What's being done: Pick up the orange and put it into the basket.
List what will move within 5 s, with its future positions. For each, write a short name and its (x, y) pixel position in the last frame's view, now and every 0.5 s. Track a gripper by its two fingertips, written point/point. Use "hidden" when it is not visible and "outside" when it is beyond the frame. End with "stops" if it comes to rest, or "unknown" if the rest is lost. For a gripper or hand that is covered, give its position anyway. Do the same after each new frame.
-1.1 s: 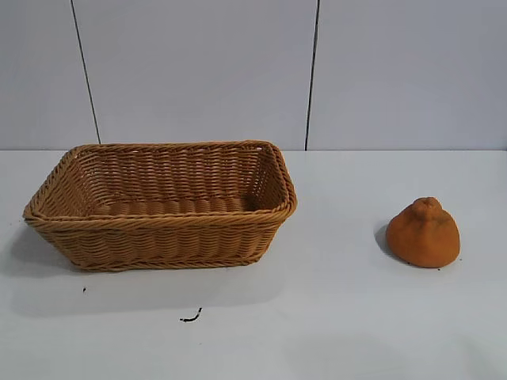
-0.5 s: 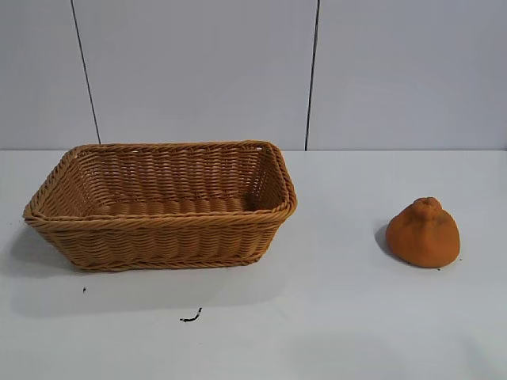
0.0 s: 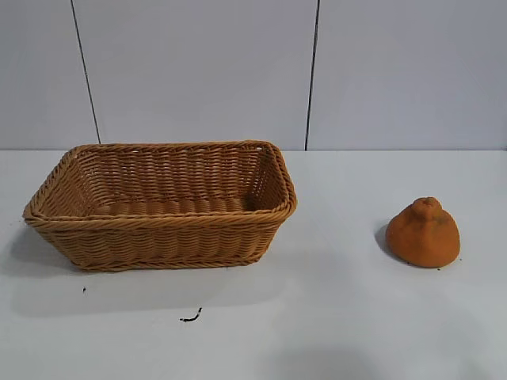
orange: (423, 234) (423, 234) (424, 233) (425, 232) (426, 183) (421, 91) (354, 68) (212, 117) (191, 187) (194, 201) (194, 201)
black gripper: outside outside outside outside (412, 185)/(454, 177) (410, 92)/(444, 79) (343, 70)/(374, 54) (204, 122)/(231, 106) (174, 182)/(212, 168) (172, 156)/(241, 145) (256, 106)/(324, 98)

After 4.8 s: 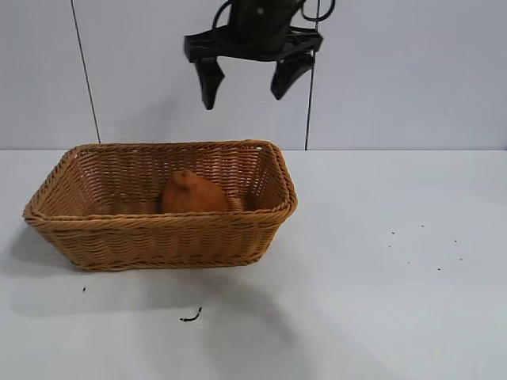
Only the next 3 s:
black gripper: (209, 108)/(277, 98) (355, 101)/(424, 99) (421, 111)/(480, 110) (458, 122)/(505, 120) outside outside outside

